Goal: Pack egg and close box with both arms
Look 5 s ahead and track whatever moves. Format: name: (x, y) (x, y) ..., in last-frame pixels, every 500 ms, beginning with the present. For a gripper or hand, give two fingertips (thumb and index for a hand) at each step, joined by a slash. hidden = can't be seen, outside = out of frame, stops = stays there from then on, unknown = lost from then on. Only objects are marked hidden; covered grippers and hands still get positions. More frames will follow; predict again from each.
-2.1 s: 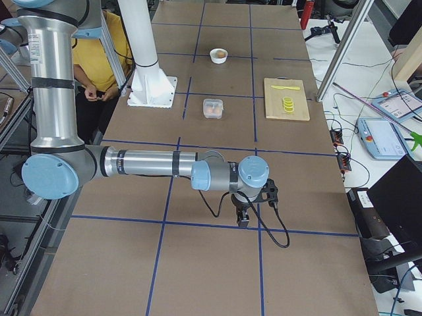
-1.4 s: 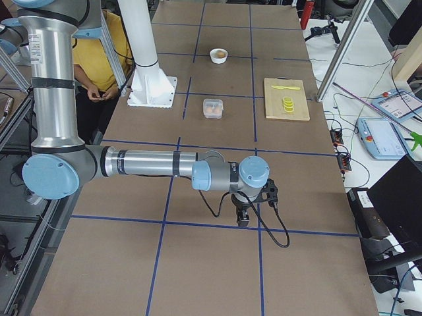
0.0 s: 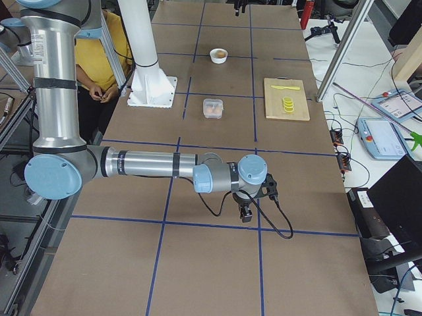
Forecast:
robot's left gripper: (241, 17)/(235, 20) (236, 31)/(230, 36) (229, 40)/(224, 47) (221, 48)/(216, 55) (220, 50)/(216, 57) (220, 52)/(216, 58) stops

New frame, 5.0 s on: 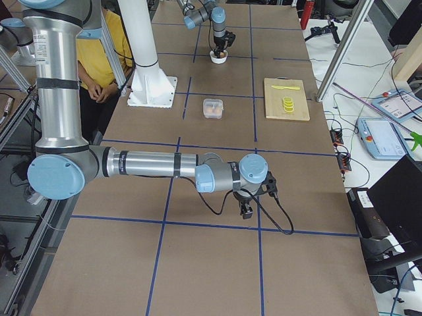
brown egg: (222, 54) (222, 54) (225, 55) (228, 57) (229, 61) (224, 80) (219, 90) (216, 98) (214, 100) (211, 103) (210, 104)
robot's left gripper: (220, 54)/(217, 60) (221, 55)/(218, 59) (224, 51)/(221, 55) (229, 51)/(226, 56) (227, 66)/(225, 71) (221, 84)/(219, 89) (215, 93)/(212, 98) (214, 98)/(211, 103) (213, 99)/(210, 104) (213, 99)/(210, 104) (215, 96)/(210, 103)

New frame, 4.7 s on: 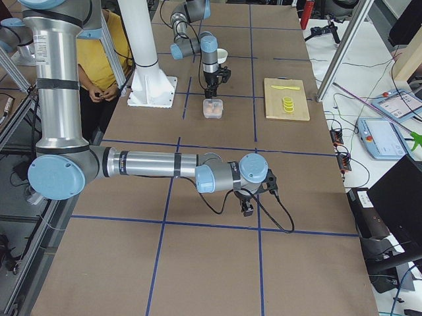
robot's left gripper: (214, 98)/(210, 104) (216, 93)/(211, 100) (226, 73)/(221, 80) (238, 54)/(232, 60) (243, 47)/(237, 53) (244, 47)/(238, 53) (248, 43)/(242, 49) (253, 30)/(246, 36) (259, 10)/(252, 16) outside/(251, 2) outside
robot's right gripper: (237, 189)/(243, 210) (238, 185)/(244, 206) (239, 162)/(242, 181) (231, 132)/(230, 149) (222, 116)/(220, 132) (221, 95)/(218, 109) (223, 82)/(219, 97) (224, 96)/(220, 111) (233, 115)/(230, 131) (245, 143)/(245, 162) (246, 176)/(250, 198)

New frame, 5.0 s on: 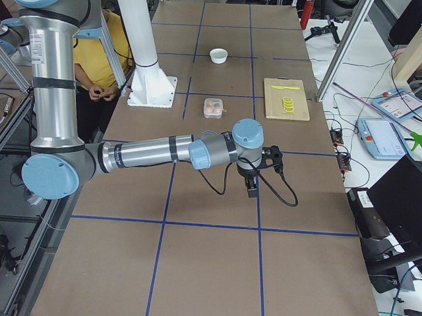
robot's right gripper: (246, 174)/(250, 196) (236, 195)/(243, 218) (234, 197)/(239, 221) (239, 192)/(243, 215) (240, 186)/(242, 209) (244, 183)/(246, 206) stops

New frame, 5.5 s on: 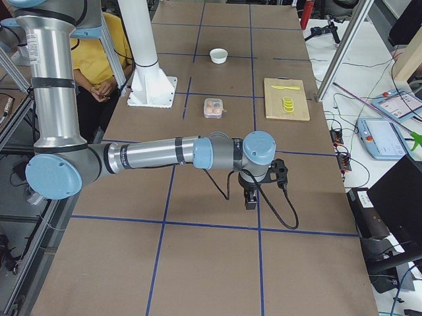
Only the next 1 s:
hand on the left: (103, 94)/(106, 99) (106, 98)/(109, 103) (109, 102)/(111, 107)

